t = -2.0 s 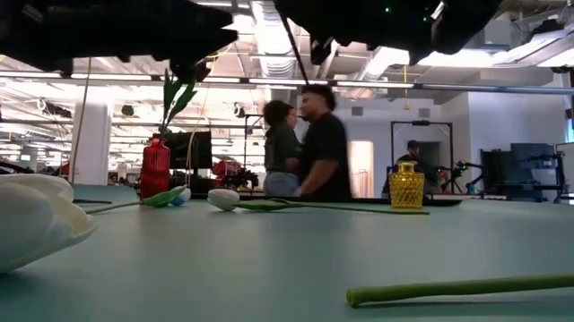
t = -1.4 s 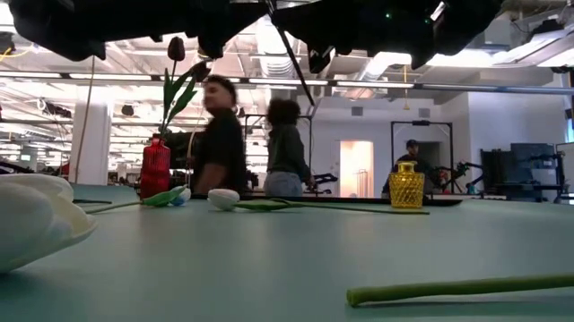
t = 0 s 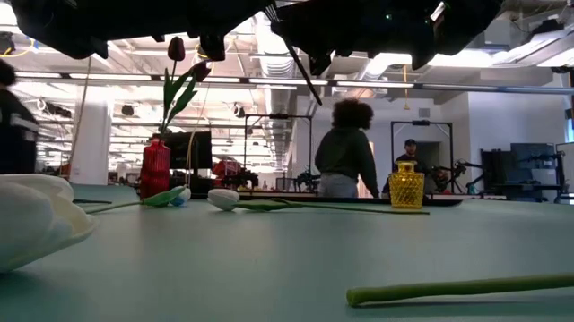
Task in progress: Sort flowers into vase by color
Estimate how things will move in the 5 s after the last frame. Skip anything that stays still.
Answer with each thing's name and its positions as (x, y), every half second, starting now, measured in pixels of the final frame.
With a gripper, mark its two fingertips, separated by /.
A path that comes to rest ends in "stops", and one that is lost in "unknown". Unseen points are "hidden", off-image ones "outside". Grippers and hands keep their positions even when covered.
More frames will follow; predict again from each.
purple iris bunch: (276, 23) (235, 5) hidden (123, 29) (135, 38) (145, 54) (152, 67) (157, 82) (157, 98) (153, 105) (148, 107)
robot's left gripper: outside outside (156, 11)/(156, 11) (130, 33)/(130, 33) (142, 48)/(142, 48) (150, 68)/(150, 68) (154, 77)/(154, 77) (161, 102)/(161, 102) (162, 117)/(162, 117) (151, 125)/(159, 125) (142, 132)/(152, 132)
robot's right gripper: (276, 15)/(271, 30) (312, 36)/(302, 60) (307, 54)/(299, 76) (304, 50)/(297, 71) (302, 42)/(295, 65) (301, 41)/(295, 66) (302, 40)/(295, 65) (304, 46)/(297, 71) (306, 51)/(299, 75) stops

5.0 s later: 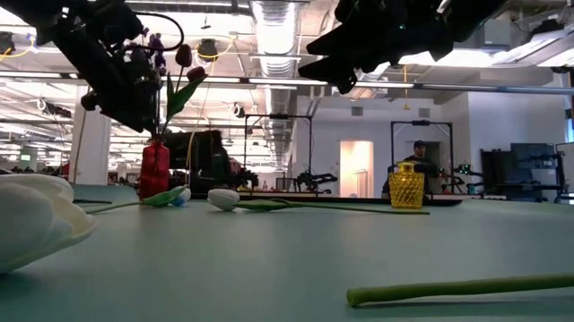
purple iris bunch: (18, 179) (18, 179) (18, 179) (18, 179) (18, 179) (19, 178) (20, 177) (61, 166) (102, 154) (143, 143) (123, 106)
blue and white tulip: (142, 201) (142, 201) (142, 201) (142, 201) (142, 201) (142, 201) (142, 201) (149, 202) (156, 202) (163, 203) (163, 203)
robot's left gripper: (142, 132)/(152, 132) (134, 122)/(141, 117) (97, 125)/(103, 113) (56, 158)/(67, 152) (60, 183)/(71, 184) (46, 205)/(55, 210) (42, 208)/(43, 208) (118, 161)/(118, 161) (216, 108)/(216, 108) (227, 107)/(227, 107) (227, 106)/(227, 106)
robot's right gripper: (306, 52)/(299, 76) (307, 49)/(299, 74) (310, 46)/(300, 72) (310, 46)/(300, 72) (310, 48)/(299, 71) (311, 51)/(300, 73) (314, 59)/(303, 80) (327, 61)/(304, 69) (286, 65)/(275, 36) (249, 105)/(241, 68) (248, 105)/(243, 84)

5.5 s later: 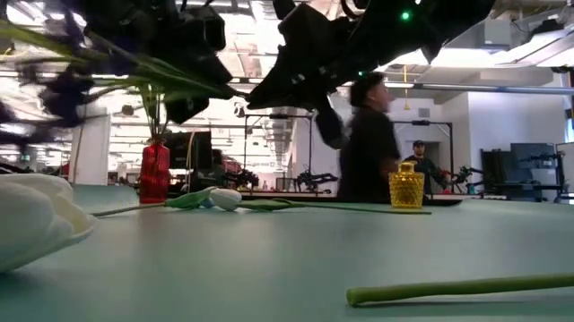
purple iris bunch: (103, 72) (231, 25) (296, 4) (273, 10) (265, 13) (265, 14) (217, 6) (173, 28) (165, 46) (165, 53) (166, 56)
robot's left gripper: (233, 95)/(233, 83) (240, 57)/(236, 43) (257, 15)/(254, 8) outside outside outside (235, 10)/(235, 10) (180, 33)/(180, 33) (167, 53)/(167, 53) (170, 58)/(170, 58) (172, 61)/(172, 61)
robot's right gripper: (249, 107)/(248, 103) (280, 66)/(278, 65) outside (258, 15)/(257, 17) (255, 25)/(255, 27) (258, 14)/(255, 26) (276, 26)/(271, 51) (277, 51)/(273, 73) stops

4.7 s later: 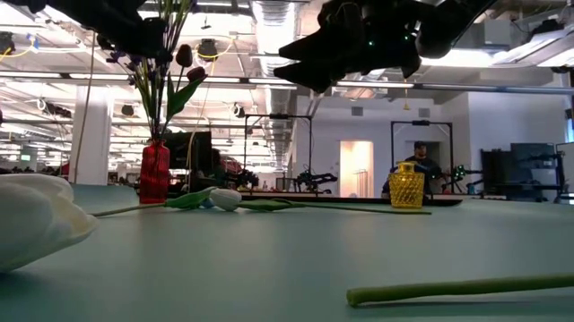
purple iris bunch: (166, 55) (167, 57) (167, 58) (167, 60) (168, 63) (168, 65) (165, 71) (160, 79) (156, 86) (149, 98) (149, 103)
red glass vase: (154, 172) (154, 172) (154, 172) (154, 172) (154, 172) (153, 172) (147, 172) (143, 172) stops
dark red tulip: (170, 113) (170, 113) (170, 113) (170, 113) (170, 113) (168, 112) (162, 111) (157, 111) (154, 110) stops
dark red tulip: (173, 121) (173, 121) (173, 121) (173, 121) (172, 121) (171, 121) (166, 119) (161, 118) (157, 116) stops
robot's left gripper: (172, 60)/(172, 60) (172, 62)/(172, 62) (171, 64)/(171, 64) (172, 64)/(172, 64) (174, 71)/(174, 71) (170, 78)/(170, 78) (169, 98)/(169, 98) (164, 99)/(164, 99) (153, 111)/(153, 111) (146, 128)/(146, 128) (140, 135)/(140, 135)

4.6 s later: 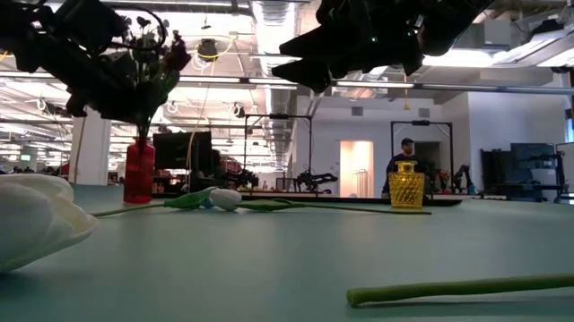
white tulip: (311, 205) (311, 205) (311, 205) (311, 205) (311, 205) (311, 205) (311, 205) (311, 205) (311, 205) (316, 205) (326, 163)
robot's left gripper: (144, 131)/(144, 131) (141, 136)/(141, 136) (138, 138)/(144, 138) (137, 135)/(148, 134) (136, 119)/(146, 118) (132, 118)/(141, 115) (144, 106)/(149, 96) (175, 89)/(171, 74) (183, 100)/(181, 91) (185, 105)/(182, 99) (184, 108)/(181, 102)
robot's right gripper: (278, 49)/(271, 73) (278, 47)/(271, 72) (278, 48)/(271, 72) (278, 48)/(271, 72) (278, 48)/(271, 74) (278, 49)/(272, 75) (290, 75)/(282, 101) (319, 143)/(314, 151) (312, 200)/(315, 202) (320, 225)/(322, 224) (324, 174)/(324, 174)

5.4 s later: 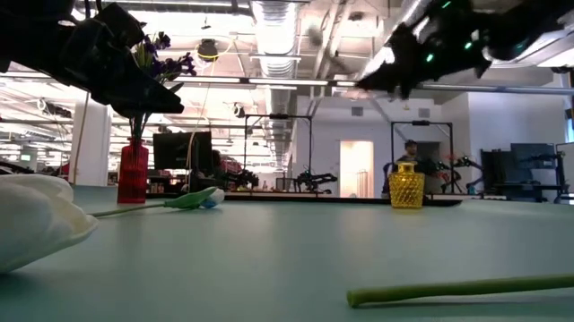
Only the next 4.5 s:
white tulip: (356, 84) (369, 94) (375, 106) (374, 120) (374, 128) (376, 131) stops
robot's left gripper: (183, 109)/(181, 103) (185, 108)/(183, 102) (184, 108)/(183, 103) (184, 108)/(184, 104) (186, 110)/(186, 106) (186, 111)/(186, 106) (186, 111)/(186, 106) (194, 86)/(192, 78) (218, 67)/(213, 55) (274, 66)/(272, 60)
robot's right gripper: (351, 92)/(351, 92) (372, 90)/(372, 90) (372, 107)/(372, 107) (369, 120)/(370, 121) (371, 129)/(372, 130) (377, 147)/(379, 147) (390, 133)/(397, 134) (396, 107)/(400, 117) (439, 84)/(427, 109) outside/(547, 115)

